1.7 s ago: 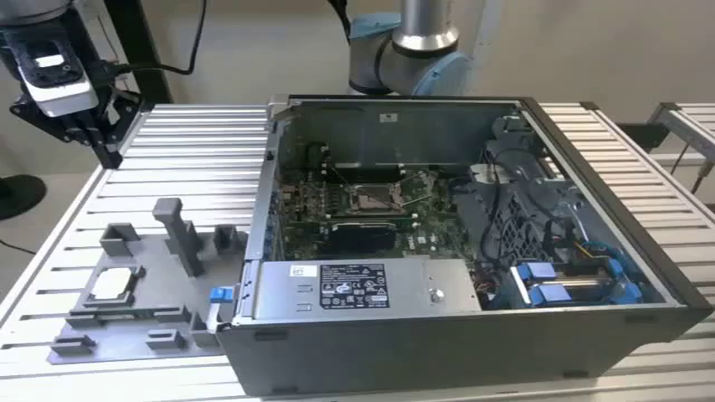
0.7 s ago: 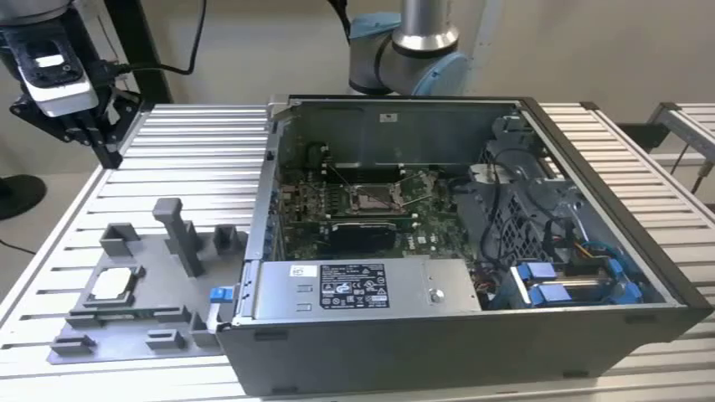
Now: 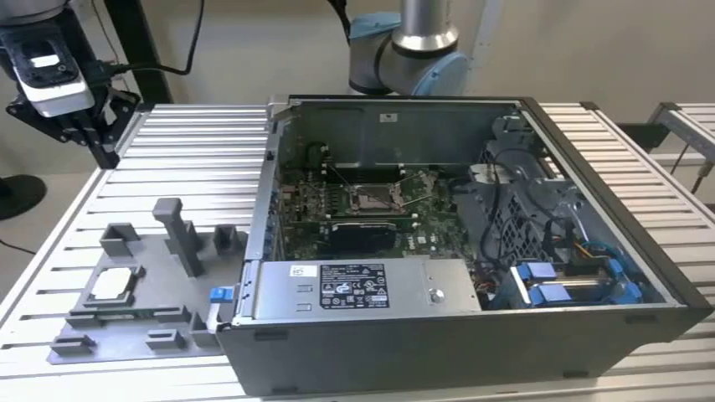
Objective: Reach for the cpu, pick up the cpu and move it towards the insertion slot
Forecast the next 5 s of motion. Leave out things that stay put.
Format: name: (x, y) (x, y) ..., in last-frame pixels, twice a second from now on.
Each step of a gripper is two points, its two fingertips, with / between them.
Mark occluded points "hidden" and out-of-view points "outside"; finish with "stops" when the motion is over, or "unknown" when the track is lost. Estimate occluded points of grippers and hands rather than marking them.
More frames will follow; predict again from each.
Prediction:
gripper: (119, 163)/(119, 163) (106, 168)/(106, 168) (95, 176)/(95, 176) (84, 185)/(84, 185) (75, 193)/(75, 193) (74, 195)/(74, 195) (74, 195)/(74, 195) (74, 195)/(74, 195) (108, 185)/(25, 189) stops

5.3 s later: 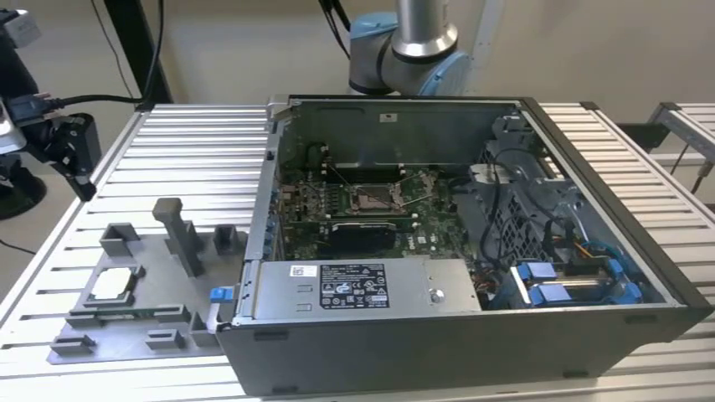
gripper: (109, 187)/(27, 190) (111, 189)/(29, 193) (113, 193)/(32, 197) (115, 197)/(35, 200) (117, 200)/(38, 204) (119, 203)/(40, 206) (119, 203)/(40, 207) (119, 204)/(41, 208) (120, 205)/(42, 209) stops

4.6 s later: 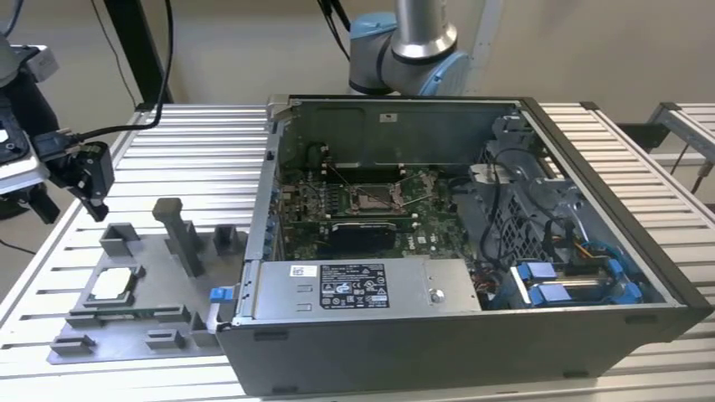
gripper: (121, 207)/(44, 211) (122, 209)/(45, 213) (123, 211)/(46, 215) (124, 213)/(47, 217) (124, 215)/(48, 218) (125, 216)/(49, 220) (126, 218)/(50, 222) stops

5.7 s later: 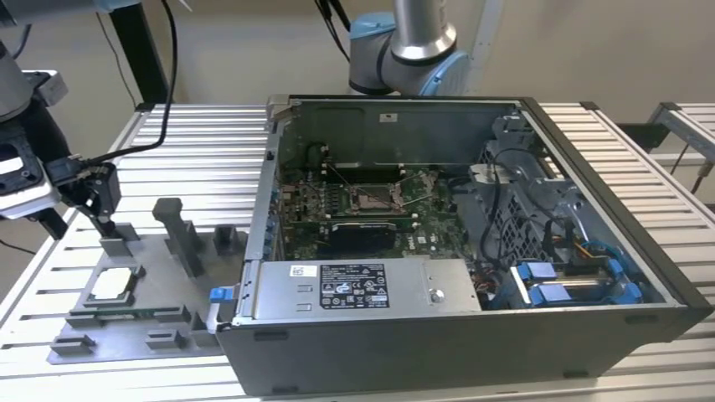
gripper: (128, 224)/(53, 228) (128, 224)/(53, 228) (128, 225)/(54, 229) (129, 226)/(55, 230) (130, 228)/(56, 232) (131, 231)/(57, 235) (132, 233)/(59, 238) (133, 236)/(61, 240) (134, 239)/(62, 243) stops

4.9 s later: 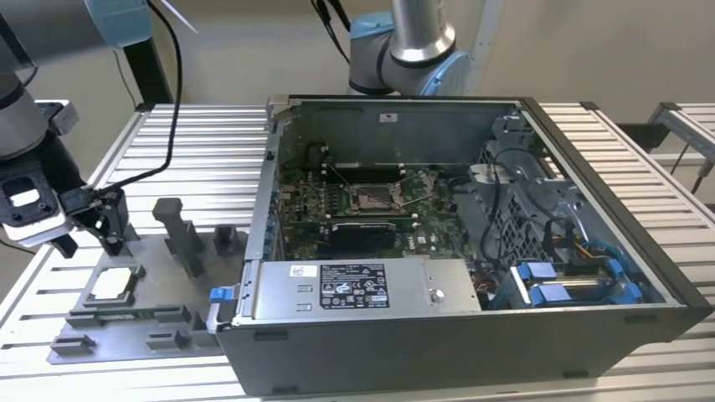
gripper: (135, 243)/(63, 247) (135, 246)/(64, 249) (135, 247)/(64, 251) (135, 247)/(65, 251) (135, 249)/(65, 253) (136, 251)/(66, 255) (136, 251)/(66, 255) (137, 252)/(67, 256) (139, 255)/(69, 259) (140, 258)/(71, 262) (141, 260)/(73, 264)

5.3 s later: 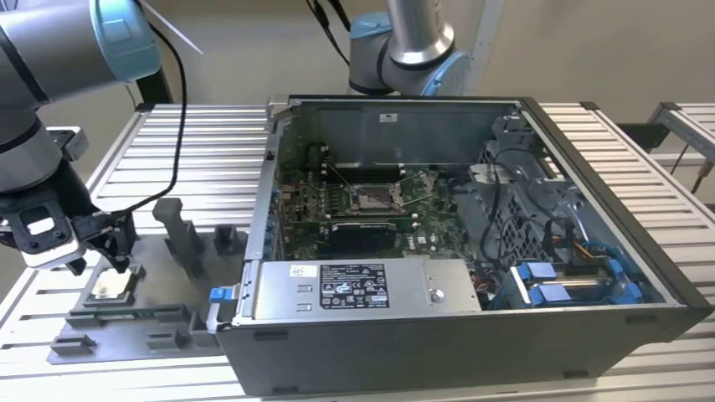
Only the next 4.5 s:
gripper: (142, 261)/(74, 265) (143, 264)/(76, 268) (145, 266)/(78, 270) (146, 268)/(80, 272) (147, 270)/(81, 275) (146, 273)/(81, 277) stops

